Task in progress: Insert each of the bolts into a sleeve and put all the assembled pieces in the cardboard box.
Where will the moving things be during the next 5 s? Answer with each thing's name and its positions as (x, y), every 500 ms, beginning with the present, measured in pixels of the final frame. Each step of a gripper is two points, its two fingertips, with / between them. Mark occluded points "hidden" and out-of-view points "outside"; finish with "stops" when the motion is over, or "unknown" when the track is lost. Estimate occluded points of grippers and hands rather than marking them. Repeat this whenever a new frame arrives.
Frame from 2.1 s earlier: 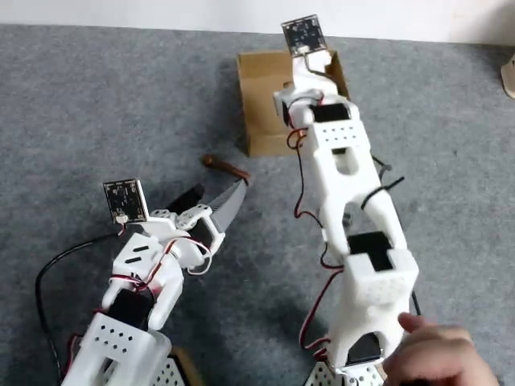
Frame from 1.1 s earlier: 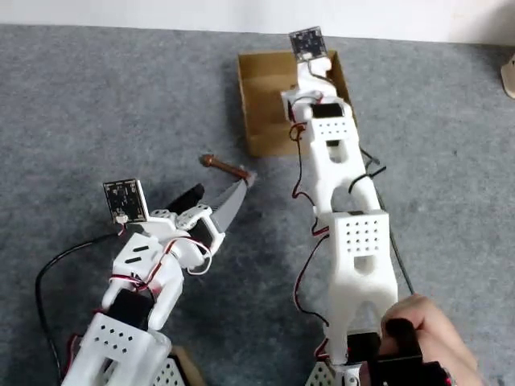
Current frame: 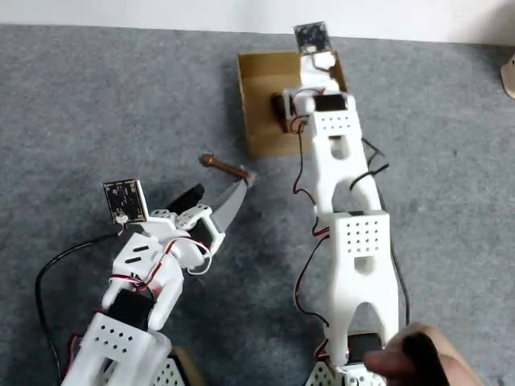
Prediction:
copper bolt with black sleeve: (281, 113) (271, 115) (257, 119) stops
left gripper: (201, 187)/(245, 179) (201, 187)/(245, 179) (201, 187)/(245, 179) (202, 179)/(245, 173) (209, 182)/(252, 177) (211, 176)/(254, 172) (209, 161)/(249, 157) (206, 149)/(242, 146) (197, 157)/(230, 152) (190, 162)/(221, 156) (192, 165)/(220, 155)
right gripper: (293, 105)/(320, 101) (306, 92)/(336, 91) (313, 87)/(345, 86) (341, 81)/(375, 81) (359, 83)/(395, 84) (365, 106)/(403, 108) (366, 140)/(406, 141) (363, 171)/(405, 171) (347, 191)/(388, 188) (322, 202)/(363, 197) (310, 192)/(350, 187)

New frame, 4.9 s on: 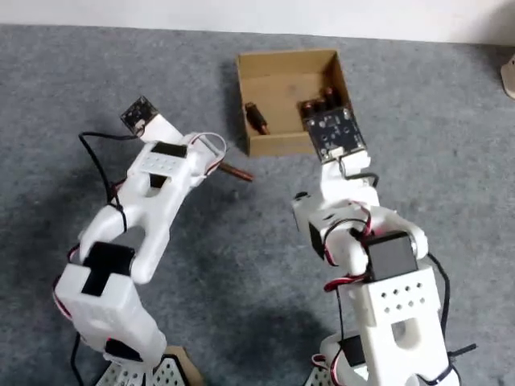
copper bolt: (227, 168) (229, 169) (229, 169) (229, 169) (225, 169) (220, 168) (214, 168) (200, 165) (187, 163) (178, 163) (176, 167)
left gripper: (192, 165)/(220, 156) (192, 167)/(216, 153) (192, 170)/(213, 154) (193, 172)/(211, 154) (192, 172)/(207, 155) (190, 171)/(203, 156) (187, 171)/(198, 157) (177, 169)/(187, 156) (168, 168)/(176, 155) (161, 167)/(169, 156) (159, 169)/(166, 159)
right gripper: (302, 195)/(343, 189) (342, 179)/(381, 181) (345, 176)/(383, 179) stops

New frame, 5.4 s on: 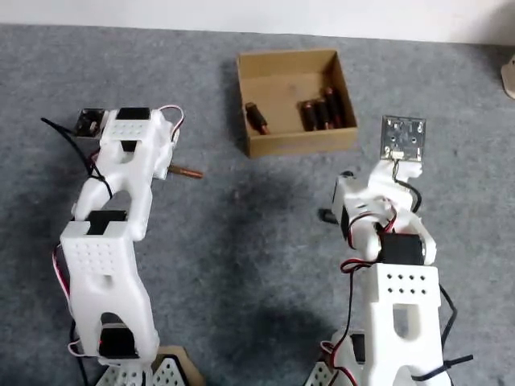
right gripper: (347, 174)/(384, 179) (346, 178)/(383, 182) (342, 201)/(376, 199) (339, 217)/(366, 201) (340, 225)/(361, 202) (342, 232)/(359, 206) (342, 235)/(354, 207) (343, 237)/(348, 208) (336, 238)/(340, 209) (335, 232)/(341, 205) (336, 228)/(343, 201)

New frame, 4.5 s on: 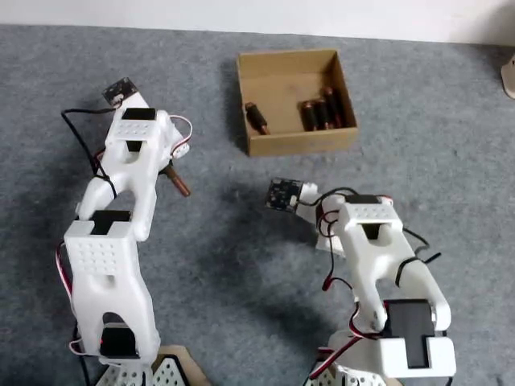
copper bolt: (171, 173) (171, 173) (171, 173) (171, 173) (171, 173) (171, 173) (171, 173) (171, 173) (174, 176) (174, 162) (183, 147)
left gripper: (160, 165)/(167, 161) (160, 165)/(167, 161) (160, 165)/(167, 161) (160, 165)/(167, 161) (160, 165)/(167, 161) (160, 165)/(167, 161) (160, 165)/(167, 161) (160, 165)/(167, 161) (163, 168)/(171, 163) (163, 153)/(171, 148) (172, 137)/(181, 132)
right gripper: (335, 232)/(341, 205) (336, 228)/(343, 201) (338, 223)/(344, 198) (336, 223)/(341, 199) (335, 222)/(340, 199) (339, 226)/(345, 205) (340, 228)/(345, 213) (337, 221)/(346, 210) (331, 187)/(343, 178) (327, 161)/(342, 155) (332, 161)/(349, 157)

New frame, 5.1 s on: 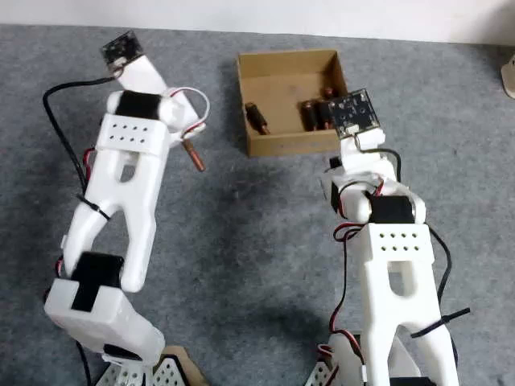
copper bolt: (186, 144) (189, 155) (188, 161) (189, 164) (203, 171) (222, 178) (234, 179) (236, 173) (238, 171) (249, 174) (254, 179)
black sleeve: hidden (349, 156) (348, 171) (334, 191) (322, 201) (306, 211) (290, 219) (281, 220) (280, 219) (277, 219) (275, 219)
left gripper: (175, 133)/(183, 129) (178, 143)/(187, 138) (175, 147)/(185, 142) (176, 150)/(185, 144) (191, 156)/(201, 151) (212, 164)/(223, 158) (224, 165)/(236, 160) (224, 160)/(236, 155) (226, 159)/(238, 154) (236, 162)/(248, 156) (243, 166)/(255, 160)
right gripper: (334, 162)/(351, 158) (339, 160)/(356, 157) (339, 173)/(357, 171) (325, 192)/(343, 188) (312, 201)/(331, 196) (296, 211)/(315, 205) (281, 218)/(298, 211) (272, 220)/(289, 212) (271, 218)/(288, 210) (268, 218)/(285, 210) (266, 219)/(283, 210)

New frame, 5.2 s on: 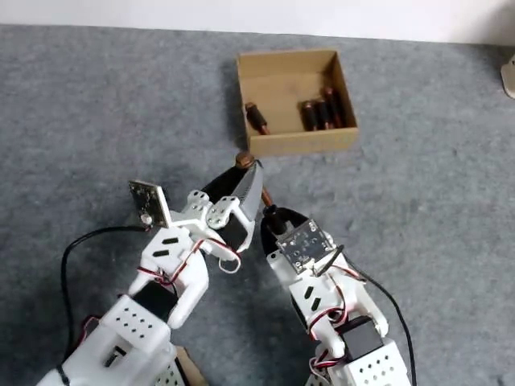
copper bolt: (257, 181) (245, 177) (248, 181) (252, 189) (252, 192) (251, 197) (251, 193) (244, 181) (246, 182) (247, 178) (252, 187)
left gripper: (245, 168)/(258, 162) (231, 165)/(243, 158) (234, 169)/(246, 163) (239, 176)/(251, 170) (240, 179)/(252, 174) (240, 182)/(252, 177) (240, 179)/(252, 173) (231, 167)/(244, 160) (233, 167)/(245, 161) (234, 164)/(246, 157) (239, 171)/(251, 165)

